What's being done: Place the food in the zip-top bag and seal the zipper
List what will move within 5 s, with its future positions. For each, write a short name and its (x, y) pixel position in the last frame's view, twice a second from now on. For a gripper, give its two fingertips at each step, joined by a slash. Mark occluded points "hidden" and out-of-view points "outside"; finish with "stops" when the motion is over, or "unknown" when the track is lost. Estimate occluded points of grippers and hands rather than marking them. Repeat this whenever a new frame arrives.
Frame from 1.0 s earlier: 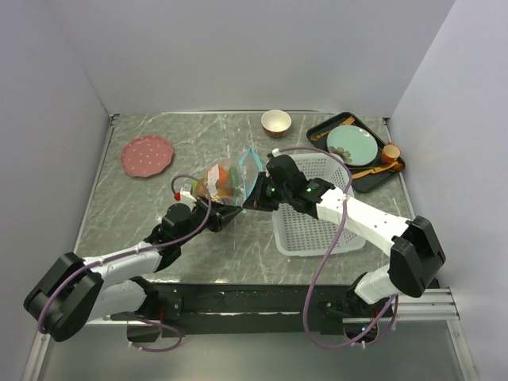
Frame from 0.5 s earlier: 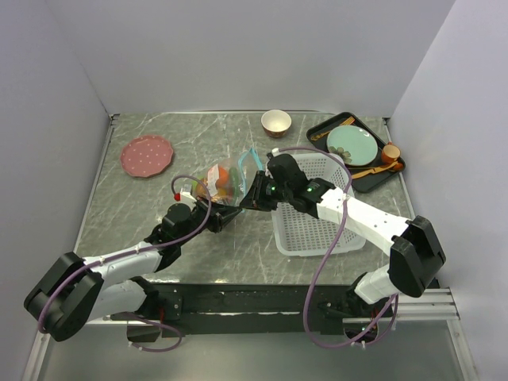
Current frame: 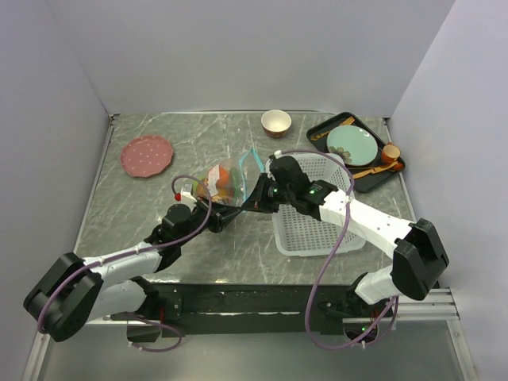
clear zip-top bag of food with blue zipper: (229, 180) (229, 180) (230, 182) (231, 185) (231, 187) (229, 190) (228, 192) stops
robot's left gripper: (241, 207)/(241, 207) (240, 208)/(240, 208) (241, 210)/(241, 210) (238, 214)/(238, 214) (236, 215)/(236, 215) (229, 217)/(229, 217) (224, 219)/(224, 219) (223, 220)/(223, 220) (223, 223)/(223, 223) (227, 224)/(227, 224) (234, 228)/(234, 228)
robot's right gripper: (243, 207)/(244, 207) (244, 206)/(245, 207) (246, 202)/(247, 202) (247, 199)/(248, 200) (249, 196)/(250, 196) (251, 190)/(252, 191) (256, 185)/(257, 186) (260, 180)/(261, 180) (265, 175)/(266, 175) stops

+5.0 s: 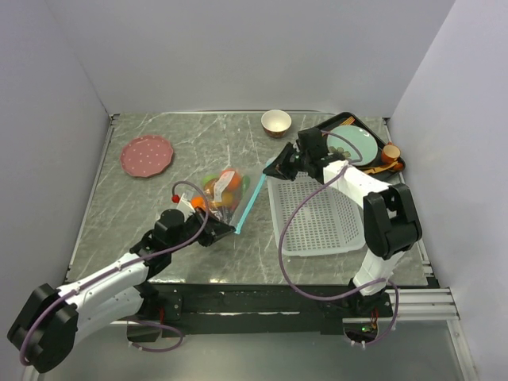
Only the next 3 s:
robot's left gripper: (234, 228)/(234, 228) (236, 231)/(236, 231) (237, 229)/(237, 229) (237, 228)/(237, 228) (237, 227)/(237, 227) (234, 229)/(236, 227) (217, 214)/(236, 208)
robot's right gripper: (265, 171)/(266, 172) (272, 159)/(280, 166) (270, 165)/(276, 170) (266, 173)/(268, 175) (267, 173)/(267, 173) (262, 167)/(270, 173) (282, 156)/(304, 162)

